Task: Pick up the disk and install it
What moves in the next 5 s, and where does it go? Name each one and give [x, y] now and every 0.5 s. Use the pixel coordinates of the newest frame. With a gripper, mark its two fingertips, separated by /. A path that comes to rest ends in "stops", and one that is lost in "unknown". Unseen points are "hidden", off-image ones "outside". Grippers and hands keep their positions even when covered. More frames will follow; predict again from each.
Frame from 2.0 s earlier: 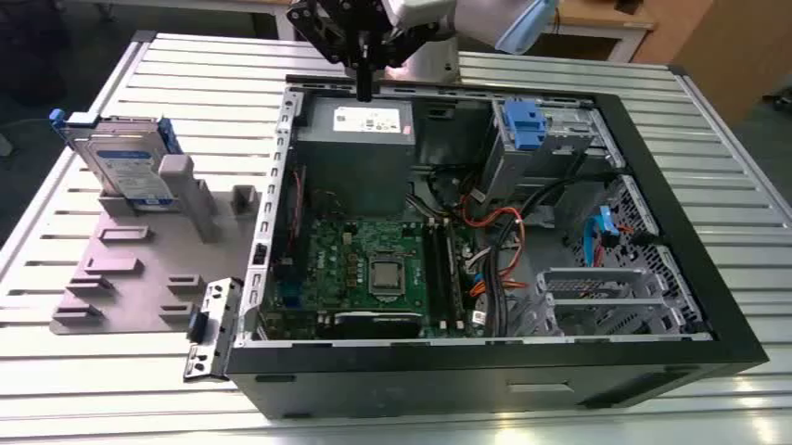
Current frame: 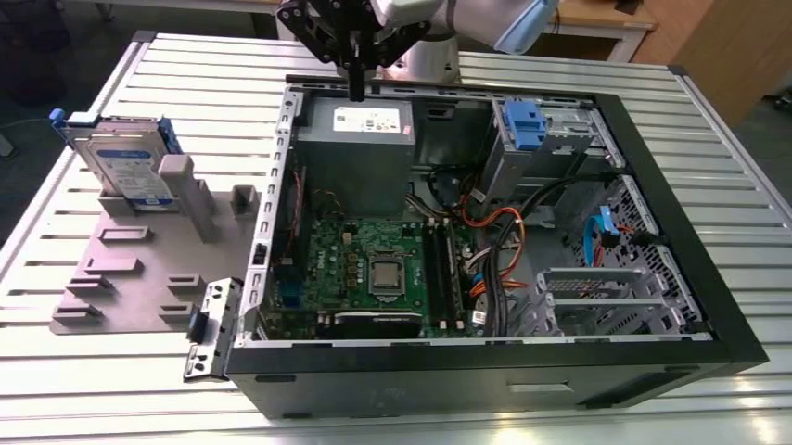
gripper: [362, 97]/[361, 97] [357, 97]/[357, 97] [353, 97]/[352, 97] [347, 97]/[347, 97] [343, 97]/[342, 97] [337, 97]/[337, 97] [330, 97]/[329, 96] [323, 97]/[323, 97] [316, 97]/[315, 97] [309, 97]/[308, 97] [302, 97]/[302, 97]

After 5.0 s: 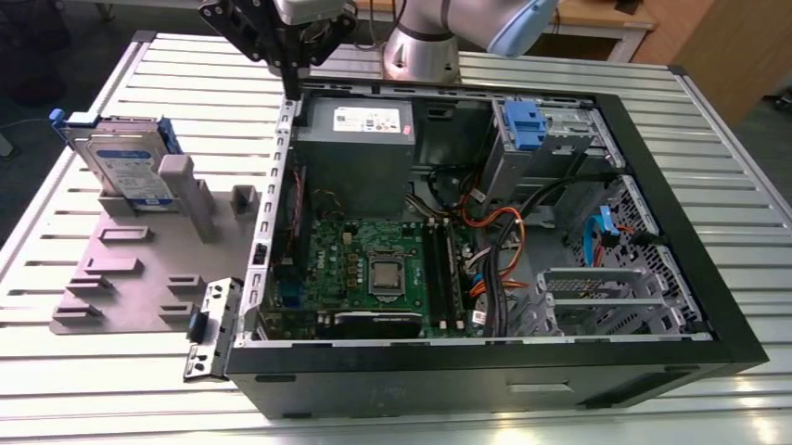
gripper: [302, 97]/[302, 97] [295, 97]/[295, 97] [289, 97]/[288, 97] [282, 97]/[281, 97] [275, 97]/[274, 97] [268, 97]/[268, 96] [264, 96]/[264, 96] stops

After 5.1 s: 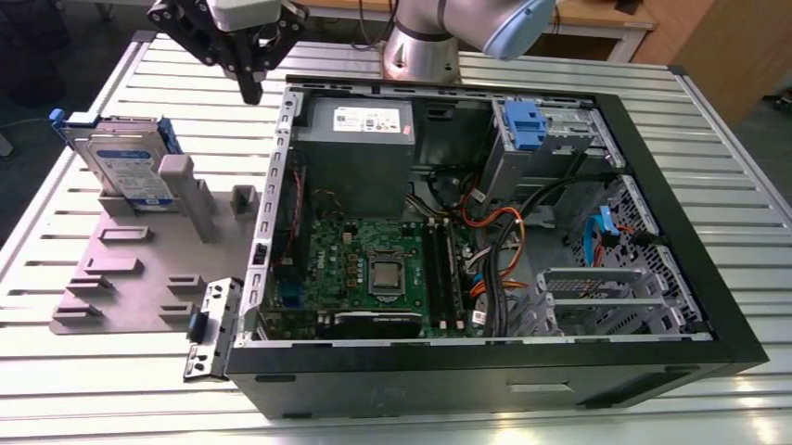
gripper: [261, 101]/[261, 100] [251, 101]/[250, 101] [241, 102]/[241, 102] [233, 103]/[232, 103] [225, 103]/[224, 103] [218, 104]/[217, 104] [212, 104]/[211, 104] [207, 103]/[206, 103] [204, 103]/[203, 103] stops

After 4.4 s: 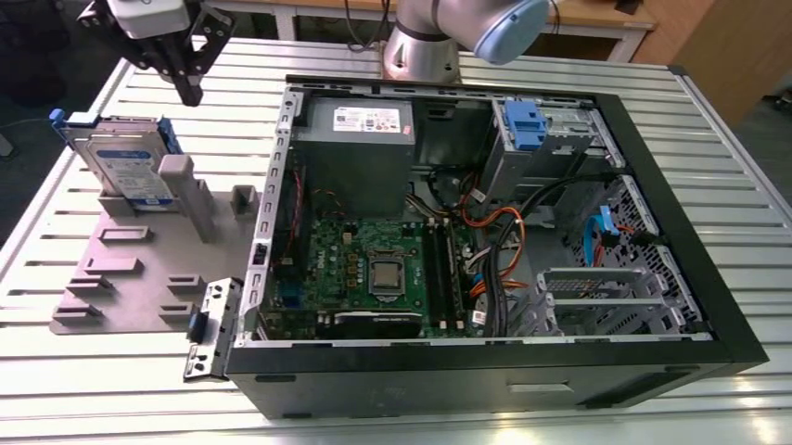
gripper: [201, 103]/[201, 103] [199, 103]/[198, 103] [196, 104]/[196, 104] [194, 105]/[194, 105] [192, 106]/[191, 106] [192, 106]/[191, 106] [192, 106]/[191, 106] [188, 106]/[187, 106] [183, 106]/[183, 106] [180, 106]/[179, 106] [176, 106]/[175, 106]

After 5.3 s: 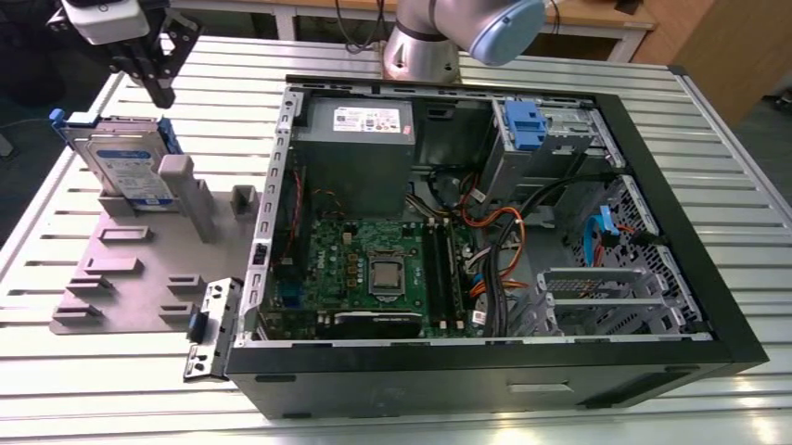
gripper: [174, 106]/[173, 106] [169, 106]/[169, 105] [163, 106]/[163, 106] [156, 107]/[155, 107] [155, 108]/[154, 108] [151, 108]/[151, 108] [146, 109]/[146, 109] [146, 109]/[146, 109] [141, 109]/[141, 109] [138, 112]/[137, 112] [138, 115]/[137, 115]

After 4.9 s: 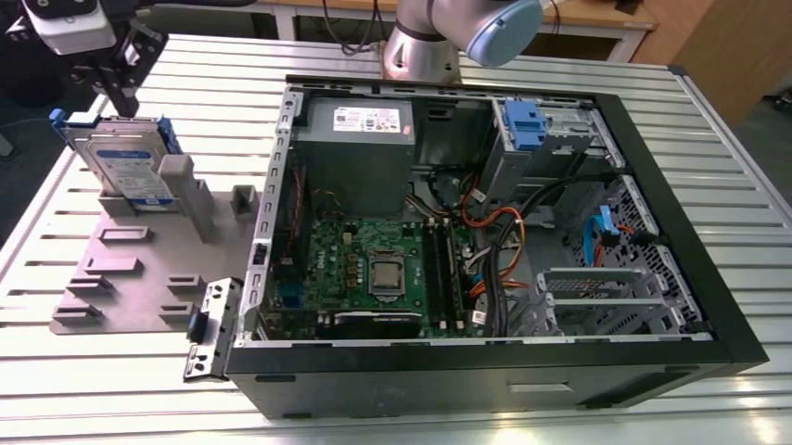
gripper: [137, 115]/[137, 115] [138, 117]/[137, 117] [136, 117]/[136, 117] [133, 119]/[133, 119] [123, 119]/[122, 119] [115, 120]/[115, 120] stops

